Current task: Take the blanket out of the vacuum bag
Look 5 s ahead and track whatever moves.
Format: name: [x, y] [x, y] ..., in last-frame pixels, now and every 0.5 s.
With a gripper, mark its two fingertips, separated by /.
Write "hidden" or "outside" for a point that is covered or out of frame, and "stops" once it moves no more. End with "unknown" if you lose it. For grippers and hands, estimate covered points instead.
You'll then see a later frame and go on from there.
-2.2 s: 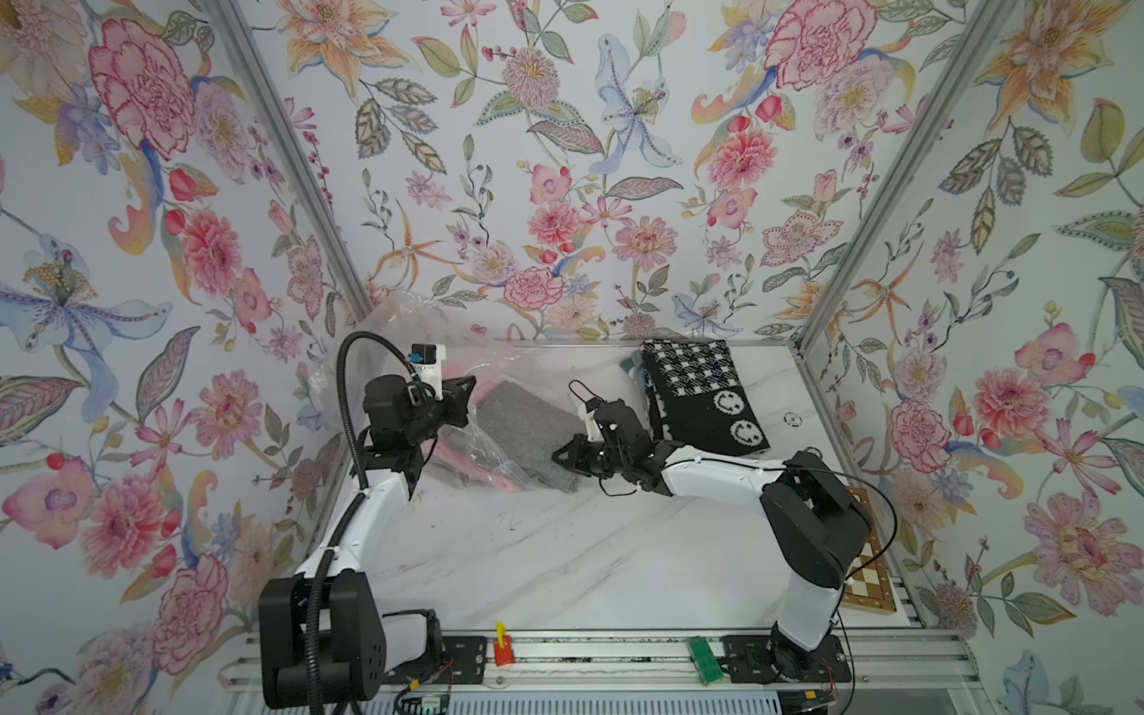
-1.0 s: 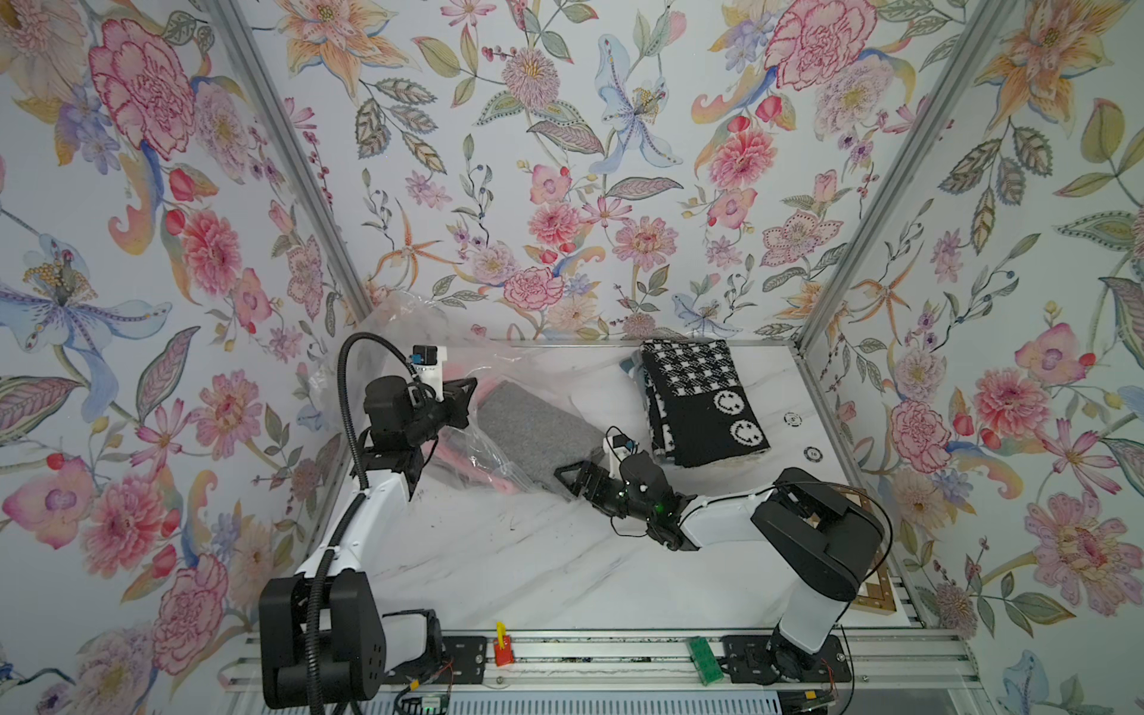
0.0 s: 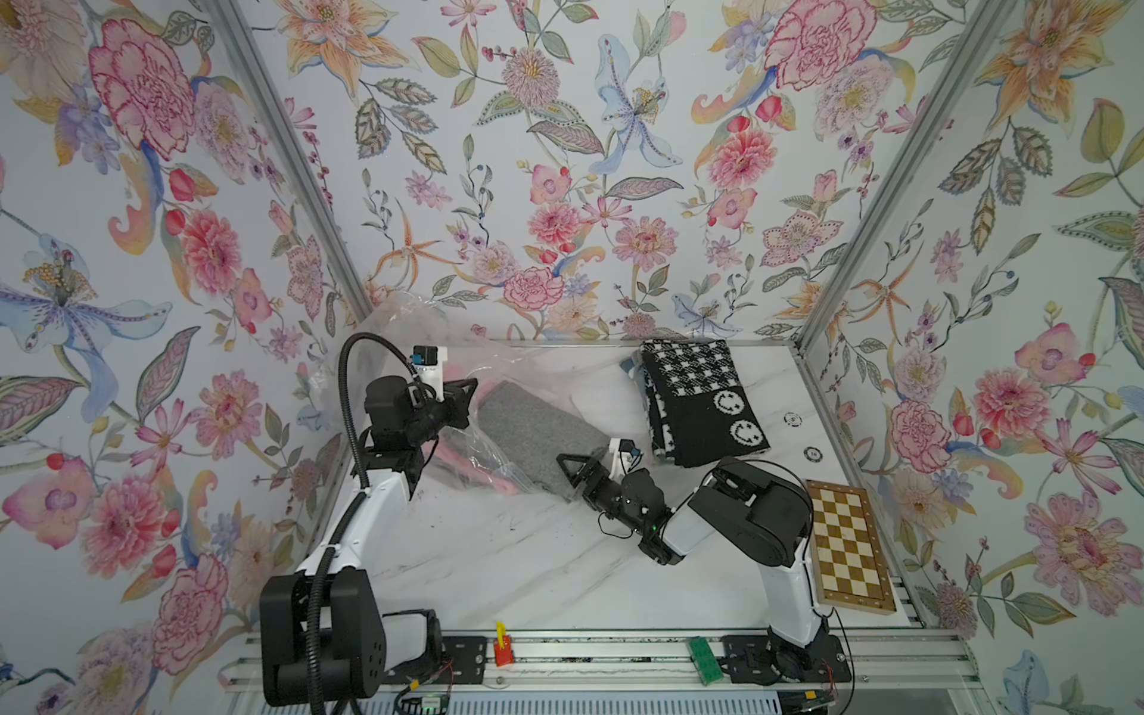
gray blanket: [543, 438] [542, 438] [539, 439] [557, 445] [613, 434] [668, 396] [695, 348] [704, 322] [695, 317] [691, 324] [692, 343]
robot's right gripper: [559, 457]/[573, 474] [558, 449]/[564, 457] [557, 444]/[558, 445] [569, 428]/[570, 430] [641, 408]/[642, 410] [712, 344]/[713, 346] [736, 309]/[737, 311] [740, 279]/[741, 281] [728, 272]/[728, 273] [724, 275]/[725, 277] [725, 321]/[726, 323]

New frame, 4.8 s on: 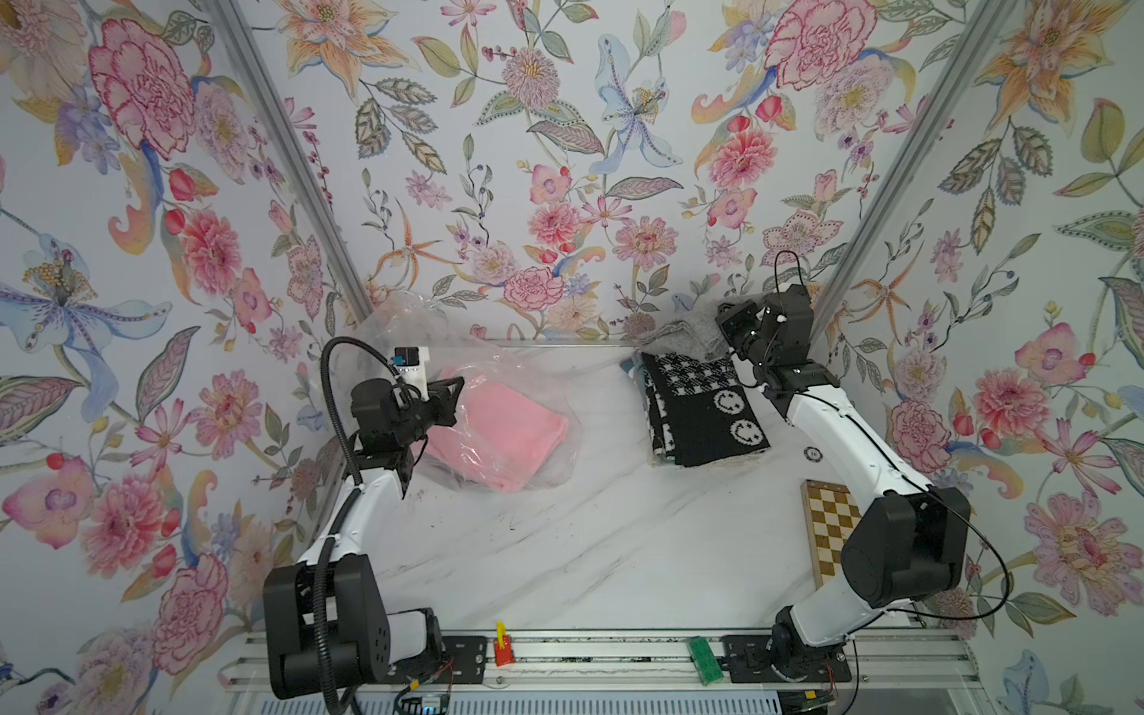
gray blanket: [692, 334] [693, 357] [691, 368] [691, 377] [694, 386] [697, 395] stops
robot's right gripper: [722, 307]/[723, 309] [723, 343]/[724, 344] [715, 367]/[716, 369] [711, 387]/[712, 389] [712, 404]/[714, 407] [704, 428]/[711, 438] [703, 438]/[718, 455] [683, 422]/[713, 431] [677, 441]/[701, 433] [683, 438]/[684, 438] [677, 421]/[678, 421]

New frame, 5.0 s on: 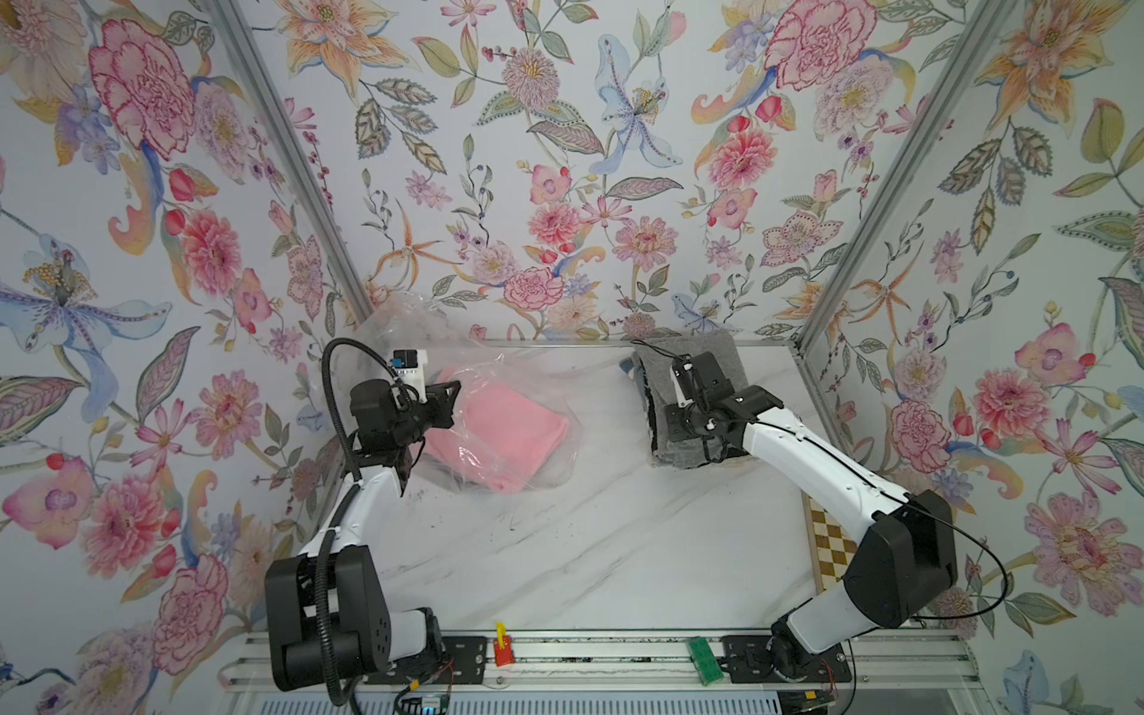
robot's right gripper: [677, 421]/[678, 421] [656, 434]/[683, 431] [701, 422]/[722, 429] [696, 435]/[717, 440] [662, 400]/[682, 402] [663, 381]/[683, 385] [707, 324]/[721, 332] [707, 336]/[715, 346] [714, 336]/[726, 346] [710, 351]/[724, 360] [704, 387]/[718, 396]

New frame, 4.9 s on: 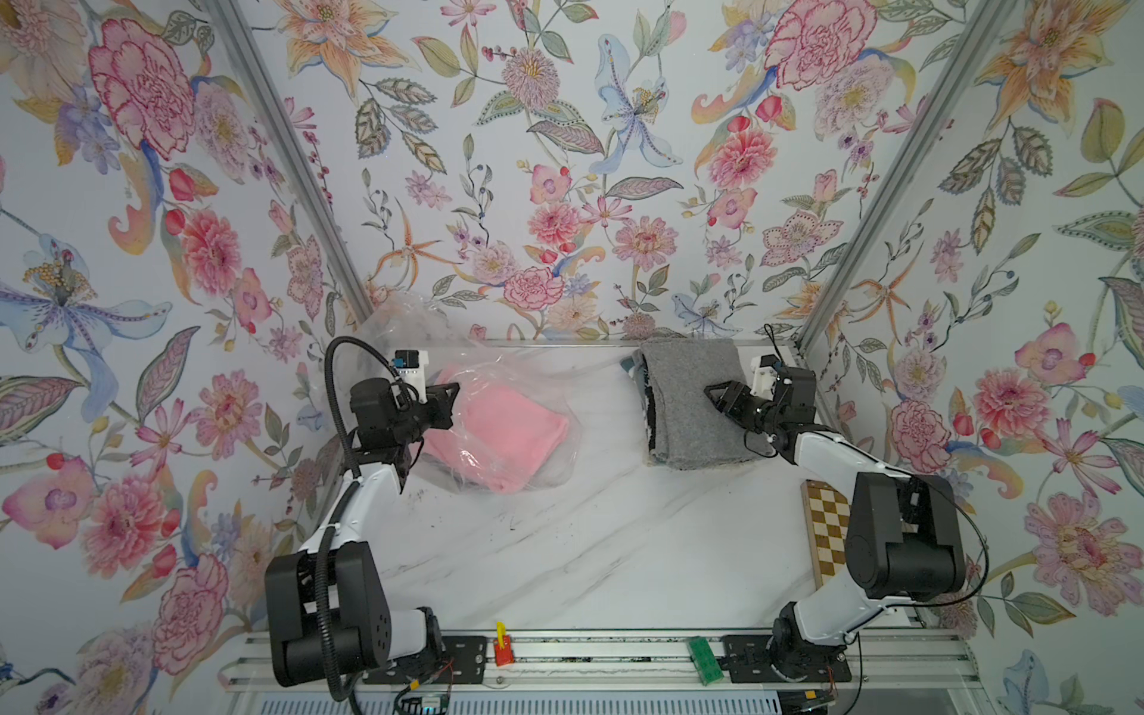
robot's left gripper: [457, 386]/[457, 386] [457, 386]/[457, 386] [456, 386]/[456, 386] [456, 386]/[456, 386] [455, 385]/[455, 385] [466, 385]/[466, 385] [501, 392]/[501, 392] stops
robot's right gripper: [706, 390]/[719, 400] [660, 327]/[675, 333] [650, 341]/[663, 348] [649, 389]/[665, 395] [645, 405]/[662, 410] [564, 452]/[588, 460] [541, 462]/[558, 475] [535, 450]/[550, 462] [529, 439]/[542, 451] [525, 446]/[540, 456] [520, 436]/[535, 446]

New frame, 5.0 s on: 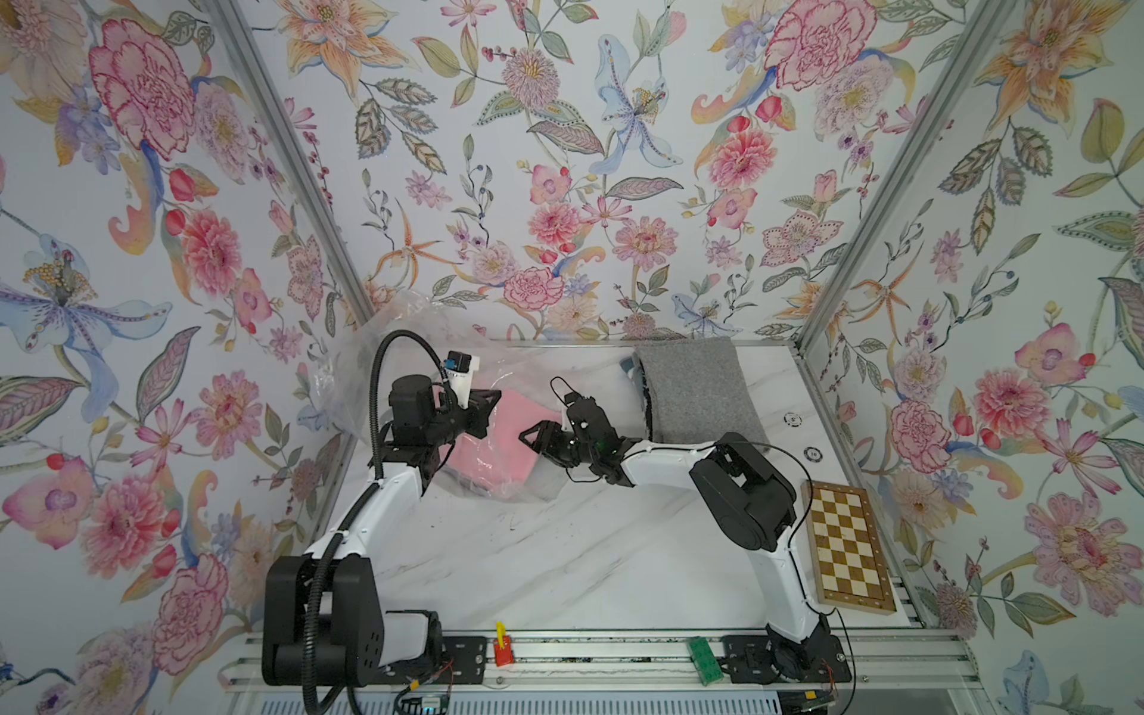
pink blanket: [500, 440] [499, 438] [499, 438] [499, 438] [499, 438] [500, 437] [510, 441] [532, 455] stops
robot's right gripper: [520, 436]/[535, 446] [518, 429]/[534, 438] [517, 428]/[532, 437] [518, 436]/[533, 446] [517, 434]/[519, 436] [521, 435]/[522, 435] [529, 426]/[530, 426] [588, 478]/[589, 478] [586, 486]/[604, 497] [572, 492]/[588, 503] [570, 482]/[571, 483]

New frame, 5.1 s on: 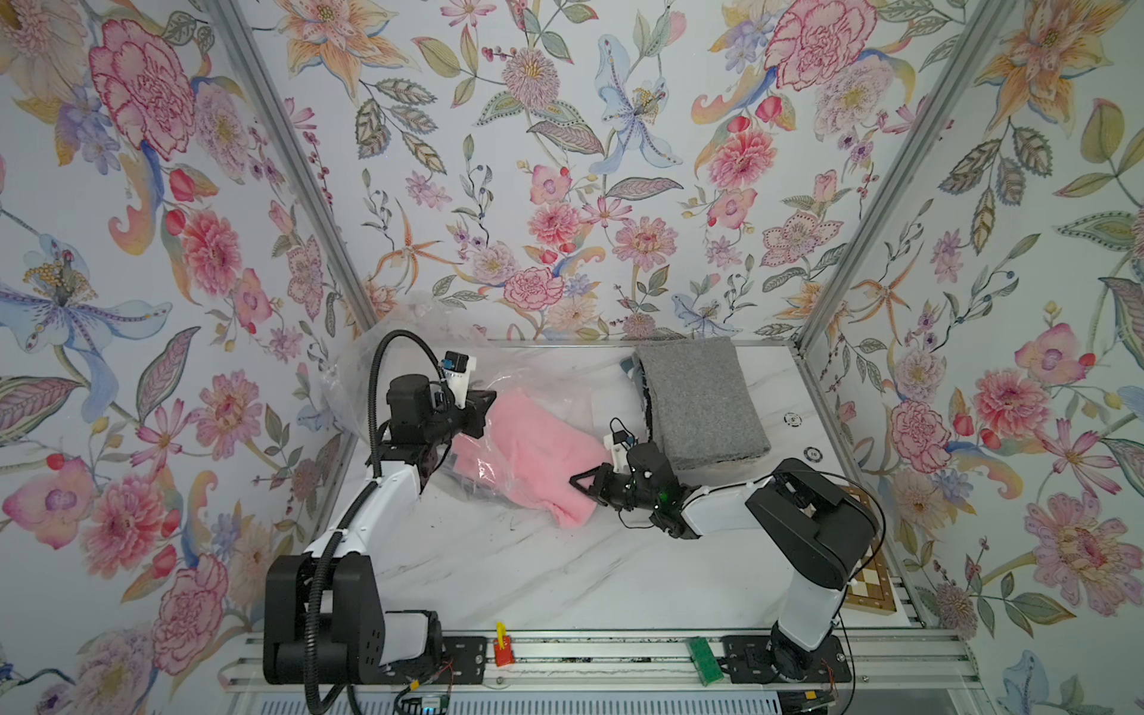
pink blanket: [533, 456] [540, 459] [561, 457] [589, 450] [617, 422] [634, 386] [647, 327] [651, 307] [651, 281] [668, 299] [677, 307]
robot's right gripper: [571, 481]/[572, 481] [573, 466]/[573, 467] [590, 444]/[591, 444] [614, 431]/[614, 431] [639, 381]/[640, 382] [646, 338]/[647, 339] [667, 272]/[667, 273] [664, 243]/[664, 244] [674, 220]/[674, 222] [688, 258]/[688, 259] [711, 263]/[712, 264]

